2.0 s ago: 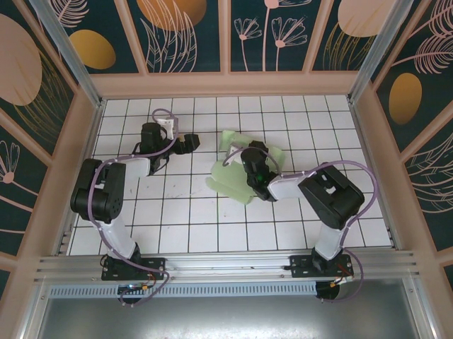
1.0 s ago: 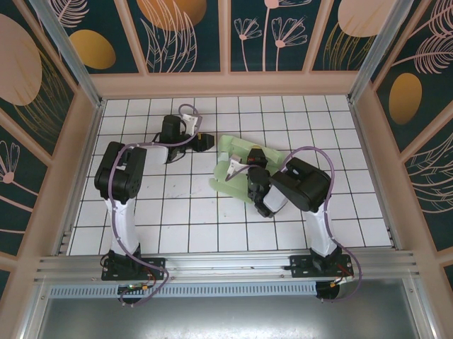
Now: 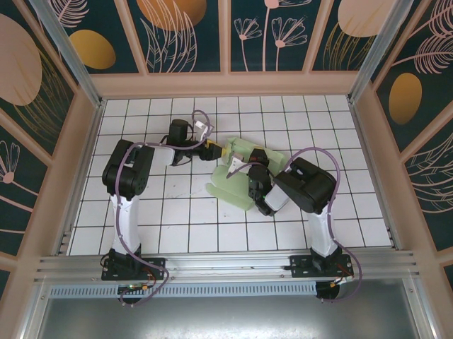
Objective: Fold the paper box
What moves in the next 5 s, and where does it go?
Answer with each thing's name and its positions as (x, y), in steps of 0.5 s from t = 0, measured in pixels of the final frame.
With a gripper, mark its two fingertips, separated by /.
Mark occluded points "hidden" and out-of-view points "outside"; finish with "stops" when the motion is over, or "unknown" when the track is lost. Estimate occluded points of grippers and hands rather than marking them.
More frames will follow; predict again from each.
light green paper box: (245, 174) (245, 173) (244, 172) (243, 170) (241, 167) (240, 164) stops
robot's right gripper: (259, 147)/(259, 147) (259, 147)/(259, 147) (258, 146)/(258, 146) (256, 145)/(256, 145) (252, 144)/(252, 144) (249, 145)/(249, 145) (245, 143)/(245, 143) (244, 142)/(244, 142) (243, 142)/(243, 142) (245, 140)/(245, 140) (249, 141)/(249, 141)

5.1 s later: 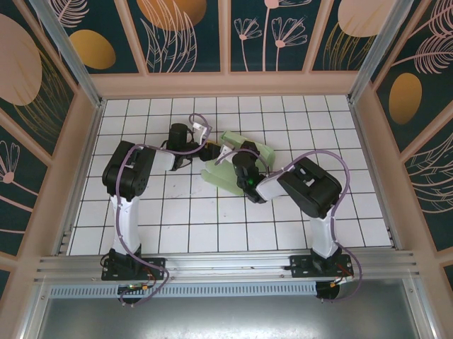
light green paper box: (238, 163) (238, 164) (239, 164) (239, 163) (238, 162) (233, 162) (229, 164) (226, 169) (223, 175) (221, 181) (221, 184)
robot's left gripper: (218, 146)/(223, 149) (219, 146)/(223, 149) (222, 148)/(226, 151) (222, 146)/(226, 148) (223, 144)/(226, 145) (223, 144)/(224, 144) (224, 145)/(225, 146) (218, 149)/(218, 149) (212, 154)/(212, 155) (210, 162)/(211, 162) (208, 164)/(211, 166)
robot's right gripper: (249, 142)/(249, 142) (249, 141)/(249, 141) (249, 142)/(249, 142) (249, 141)/(249, 141) (249, 141)/(249, 141) (243, 147)/(247, 141) (226, 150)/(241, 138) (237, 139)/(252, 135) (227, 121)/(239, 122) (212, 145)/(223, 147) (212, 148)/(217, 149)

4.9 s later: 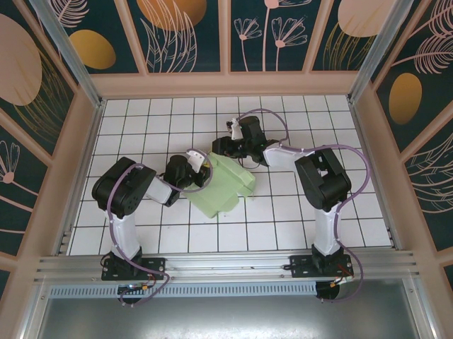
light green paper box: (221, 184) (220, 184) (219, 183) (220, 181) (224, 168) (226, 151) (223, 146) (225, 148) (224, 149) (223, 147) (222, 145)
robot's left gripper: (208, 164)/(211, 166) (209, 160)/(213, 162) (217, 157)/(217, 157) (217, 157)/(217, 157) (212, 148)/(213, 148) (213, 133)/(213, 132) (212, 130)/(213, 130) (212, 130)/(212, 130) (209, 129)/(209, 129) (198, 130)/(198, 130) (197, 127)/(197, 126)
robot's right gripper: (212, 148)/(218, 149) (213, 148)/(217, 149) (214, 147)/(217, 148) (216, 149)/(225, 151) (257, 136)/(267, 139) (262, 147)/(268, 151) (239, 140)/(243, 142) (239, 139)/(240, 140) (238, 140)/(240, 142) (248, 130)/(256, 133) (223, 111)/(236, 113)

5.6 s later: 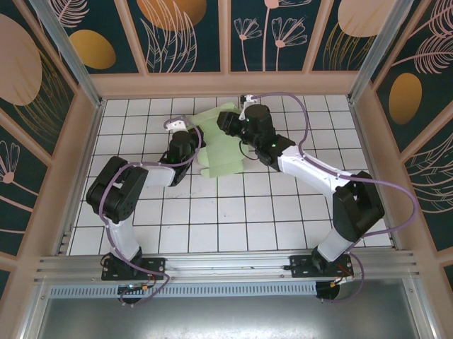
light green paper box: (221, 141) (221, 141) (221, 141) (221, 141) (221, 141) (221, 141) (222, 144) (227, 148) stops
robot's left gripper: (197, 128)/(197, 128) (198, 126)/(199, 126) (198, 127)/(199, 127) (198, 127)/(199, 127) (198, 128)/(199, 128) (198, 128)/(198, 128) (199, 131)/(200, 131) (209, 129)/(209, 129) stops
robot's right gripper: (220, 116)/(227, 117) (218, 107)/(228, 109) (220, 110)/(225, 111) (223, 109)/(226, 111) (222, 109)/(226, 111) (224, 110)/(224, 110) (232, 109)/(241, 110) (262, 115)/(270, 115) (243, 131)/(247, 128) (236, 132)/(241, 129) (235, 134)/(241, 129)

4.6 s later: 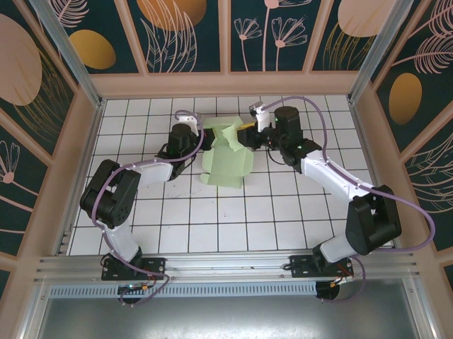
light green paper box: (226, 150) (227, 150) (229, 149) (231, 148) (233, 148) (233, 147) (234, 147) (235, 146) stops
robot's right gripper: (236, 132)/(241, 129) (235, 134)/(242, 129) (238, 131)/(242, 128) (239, 128)/(243, 125) (242, 125)/(245, 124) (243, 125)/(247, 123) (249, 124)/(250, 124) (249, 123)/(249, 122) (251, 123)/(254, 122) (253, 122)/(257, 121) (254, 120)/(255, 120)

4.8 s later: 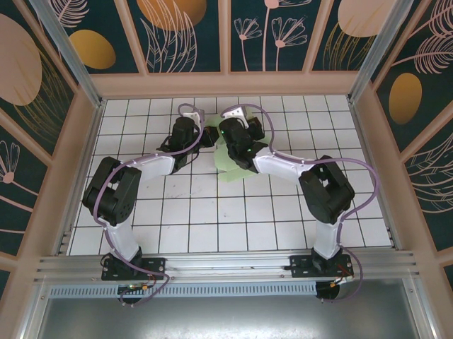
light green paper box: (237, 144) (236, 142) (236, 141) (233, 145) (218, 160) (197, 186) (196, 185) (200, 180) (200, 181) (196, 177) (196, 174)
robot's left gripper: (217, 131)/(218, 131) (217, 127)/(217, 127) (219, 124)/(219, 124) (216, 126)/(217, 126) (206, 137)/(206, 137) (192, 169)/(193, 170) (191, 167)/(195, 170) (191, 167)/(196, 170) (192, 169)/(192, 169) (188, 167)/(188, 167) (189, 165)/(189, 165)
robot's right gripper: (255, 120)/(256, 120) (244, 124)/(259, 118) (240, 127)/(265, 117) (259, 112)/(285, 109) (259, 117)/(283, 115) (260, 118)/(283, 116) (263, 121)/(286, 119) (262, 123)/(284, 120) (262, 123)/(284, 120) (266, 124)/(288, 122) (271, 124)/(292, 123)

